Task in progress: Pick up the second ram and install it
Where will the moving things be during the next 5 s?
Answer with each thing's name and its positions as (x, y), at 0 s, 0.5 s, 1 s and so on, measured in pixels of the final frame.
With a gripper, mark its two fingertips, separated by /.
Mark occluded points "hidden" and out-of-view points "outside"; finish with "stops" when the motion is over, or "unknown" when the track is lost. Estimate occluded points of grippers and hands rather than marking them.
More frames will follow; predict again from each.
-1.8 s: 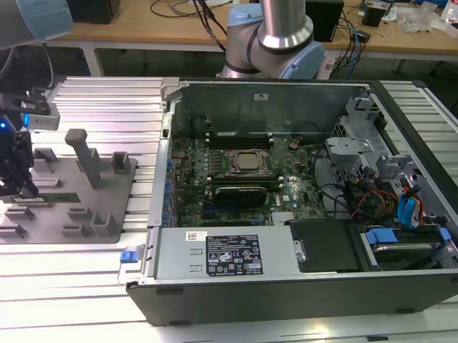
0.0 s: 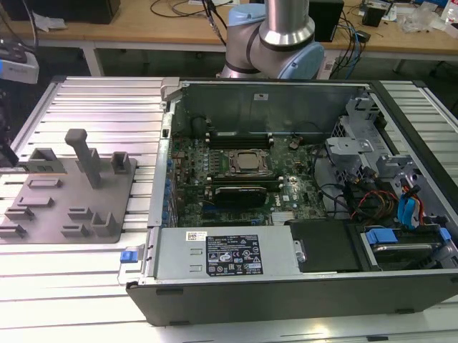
green RAM stick with white label: (20, 167) (15, 158) (10, 148) (5, 138) (0, 129) (0, 125) (5, 123) (18, 123) (41, 123) (67, 123) (88, 123)
gripper: (16, 181)/(16, 181) (8, 168)/(8, 168) (4, 161)/(4, 161) outside outside outside outside (13, 135)/(13, 135) (44, 135)/(44, 135) (63, 134)/(63, 134) (82, 134)/(82, 134)

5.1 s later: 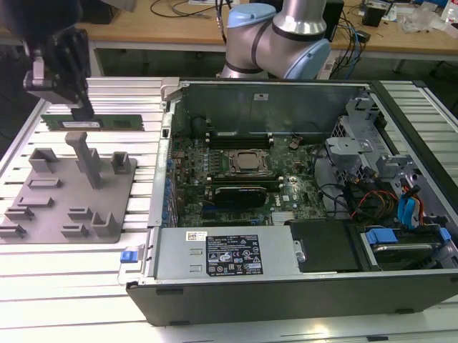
green RAM stick with white label: (92, 123) (129, 123) (174, 123) (208, 124) (229, 124) (238, 125) (243, 127) (249, 128) stops
gripper: (89, 134)/(89, 134) (124, 133)/(124, 133) (170, 133)/(170, 133) (200, 133)/(200, 133) (223, 133)/(223, 133) (239, 135)/(239, 135) (243, 137)/(243, 137) stops

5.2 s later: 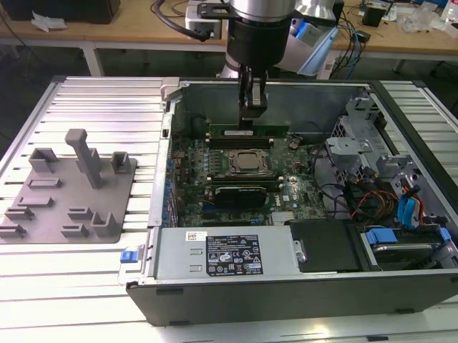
green RAM stick with white label: (249, 131) (248, 132) (247, 133) (247, 135) (247, 138) (246, 140) (245, 142) (245, 144) (245, 147) (245, 151) (245, 152)
gripper: (243, 139)/(243, 139) (241, 138)/(241, 138) (240, 140)/(240, 140) (240, 142)/(240, 142) (240, 145)/(240, 145) (239, 147)/(239, 147) (239, 149)/(239, 149) (238, 151)/(238, 151) (239, 153)/(239, 153) (238, 158)/(238, 158) (238, 159)/(238, 159)

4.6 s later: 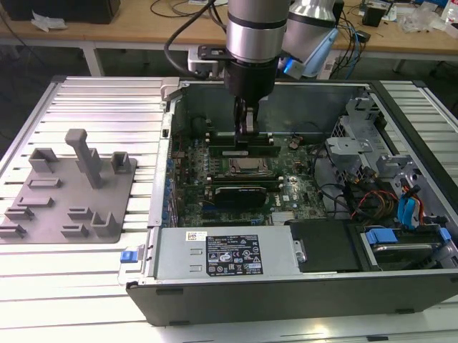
green RAM stick with white label: (245, 152) (245, 152) (245, 152) (245, 153) (244, 155) (244, 158) (243, 163) (244, 166) (244, 167) stops
gripper: (238, 158)/(238, 158) (238, 159)/(238, 159) (238, 159)/(238, 159) (238, 159)/(238, 159) (238, 162)/(238, 162) (238, 164)/(238, 164) (237, 168)/(237, 168) (237, 172)/(237, 172) (239, 173)/(239, 173) stops

